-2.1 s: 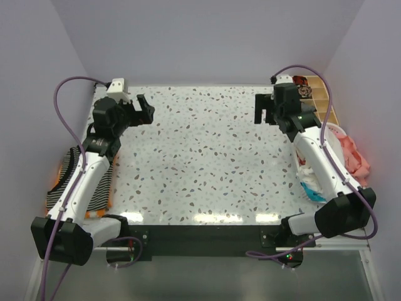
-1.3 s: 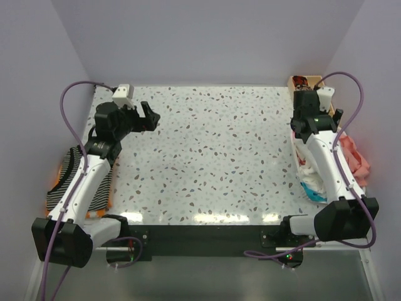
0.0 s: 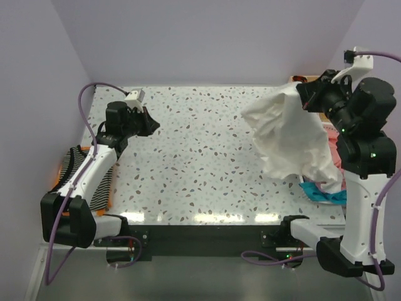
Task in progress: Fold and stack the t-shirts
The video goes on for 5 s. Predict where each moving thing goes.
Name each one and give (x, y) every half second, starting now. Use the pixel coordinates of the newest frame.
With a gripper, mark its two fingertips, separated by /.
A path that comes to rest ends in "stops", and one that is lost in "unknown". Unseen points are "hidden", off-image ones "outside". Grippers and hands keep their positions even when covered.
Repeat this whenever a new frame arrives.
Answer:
white t-shirt with floral print: (291, 135) (221, 134) (208, 156) (213, 155) (214, 154) (214, 154) (209, 151) (200, 145) (200, 146) (203, 157) (207, 168)
robot's left gripper: (159, 124)/(159, 124) (159, 123)/(159, 123) (156, 132)/(162, 132) (176, 160)/(188, 161) (183, 149)/(192, 149) (189, 141)/(190, 141) (188, 142)/(189, 142) (183, 137)/(184, 137) (152, 106)/(153, 107) (133, 99)/(134, 99) (142, 125)/(150, 126)
robot's right gripper: (299, 84)/(299, 84) (219, 85)/(219, 85) (206, 103)/(206, 103) (221, 108)/(236, 108) (227, 171)/(243, 167) (215, 199)/(229, 189) (214, 198)/(226, 188) (224, 167)/(224, 167) (253, 129)/(253, 129) (263, 125)/(263, 125) (270, 130)/(270, 130)

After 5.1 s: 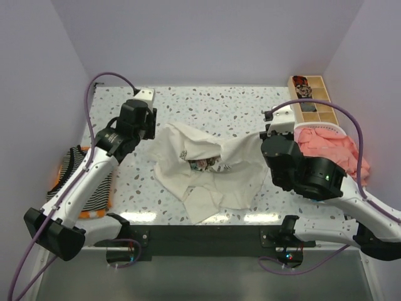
white t-shirt with floral print: (208, 169) (214, 176) (215, 177) (215, 177) (211, 168) (197, 142) (196, 166) (197, 176) (196, 155) (195, 148) (195, 147)
robot's left gripper: (142, 125)/(153, 127) (159, 148)/(174, 151) (157, 142)/(171, 141) (167, 145)/(178, 144) (170, 143)/(170, 143) (101, 67)/(101, 67) (32, 123)/(32, 123) (109, 91)/(109, 91) (129, 94)/(129, 94) (127, 92)/(130, 92) (119, 104)/(131, 101)
robot's right gripper: (272, 130)/(272, 130) (266, 131)/(266, 131) (266, 132)/(266, 132) (265, 133)/(265, 133) (266, 132)/(266, 132) (301, 114)/(301, 114) (365, 106)/(365, 106) (279, 91)/(279, 91) (250, 88)/(250, 88) (246, 85)/(253, 85) (247, 96)/(260, 98)

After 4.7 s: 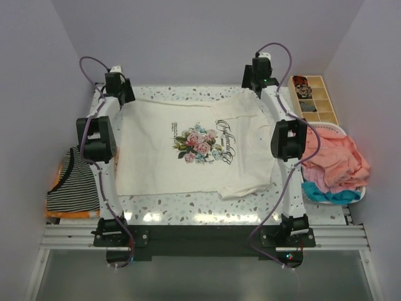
robot's left gripper: (121, 98)/(131, 96) (126, 103)/(137, 100) (131, 106)/(141, 103) (131, 107)/(141, 104) (131, 108)/(141, 104) (123, 91)/(136, 86) (126, 100)/(137, 95) (131, 98)/(131, 98) (126, 94)/(126, 94) (122, 89)/(133, 85) (125, 98)/(135, 96)
robot's right gripper: (247, 84)/(260, 85) (243, 105)/(255, 108) (244, 107)/(255, 110) (247, 110)/(257, 113) (251, 112)/(251, 112) (252, 109)/(252, 109) (250, 105)/(250, 105) (249, 104)/(249, 104) (250, 100)/(250, 100) stops

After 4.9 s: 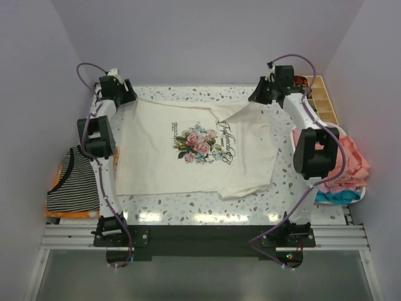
white t-shirt with floral print: (195, 147) (195, 147) (195, 147) (194, 148) (194, 151) (194, 153) stops
robot's left gripper: (124, 98)/(136, 95) (132, 99)/(132, 99) (124, 97)/(124, 97) (121, 96)/(121, 96) (121, 99)/(121, 99) (124, 119)/(124, 119) (118, 129)/(119, 129) (122, 126)/(125, 125) (140, 131)/(140, 130) (135, 129)/(135, 129) (133, 129)/(136, 128)
robot's right gripper: (250, 99)/(250, 99) (249, 99)/(249, 99) (256, 97)/(256, 97) (258, 102)/(258, 102) (259, 112)/(259, 112) (260, 123)/(260, 123) (264, 135)/(264, 135) (264, 132)/(264, 132) (263, 132)/(263, 132) (269, 133)/(269, 133) (262, 142)/(276, 147)

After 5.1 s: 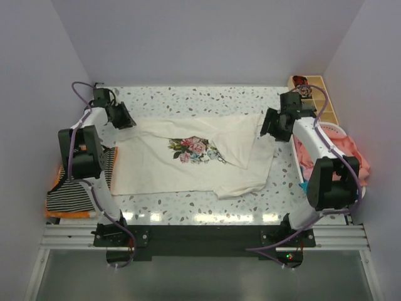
white t-shirt with floral print: (194, 156) (194, 156) (194, 155) (194, 153) (194, 151) (194, 151) (193, 152) (193, 152) (193, 150) (194, 144) (195, 140)
robot's left gripper: (132, 125)/(135, 124) (137, 122)/(140, 121) (139, 126)/(141, 124) (138, 125)/(141, 124) (140, 124)/(143, 123) (142, 125)/(145, 124) (137, 132)/(140, 131) (143, 131)/(145, 131) (147, 126)/(150, 125) (152, 119)/(154, 118) (155, 120)/(158, 118)
robot's right gripper: (261, 135)/(275, 140) (247, 126)/(255, 130) (245, 119)/(253, 123) (252, 112)/(261, 116) (251, 109)/(262, 115) (242, 110)/(253, 115) (249, 123)/(261, 128) (248, 118)/(260, 124) (234, 115)/(244, 120) (237, 107)/(247, 112) (238, 107)/(248, 112)

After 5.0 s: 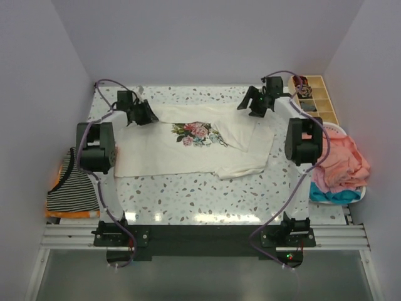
robot's left gripper: (155, 120)/(158, 119) (148, 143)/(152, 141) (142, 167)/(146, 165) (143, 171)/(147, 169) (144, 172)/(148, 170) (148, 168)/(152, 167) (150, 166)/(154, 164) (149, 167)/(153, 165) (148, 168)/(152, 166) stops
robot's right gripper: (238, 108)/(249, 114) (246, 138)/(259, 144) (241, 170)/(254, 176) (241, 173)/(249, 177) (242, 169)/(242, 169) (230, 156)/(236, 159) (238, 150)/(251, 153) (244, 162)/(256, 167) (245, 156)/(256, 161) (243, 152)/(254, 156) (245, 156)/(257, 160)

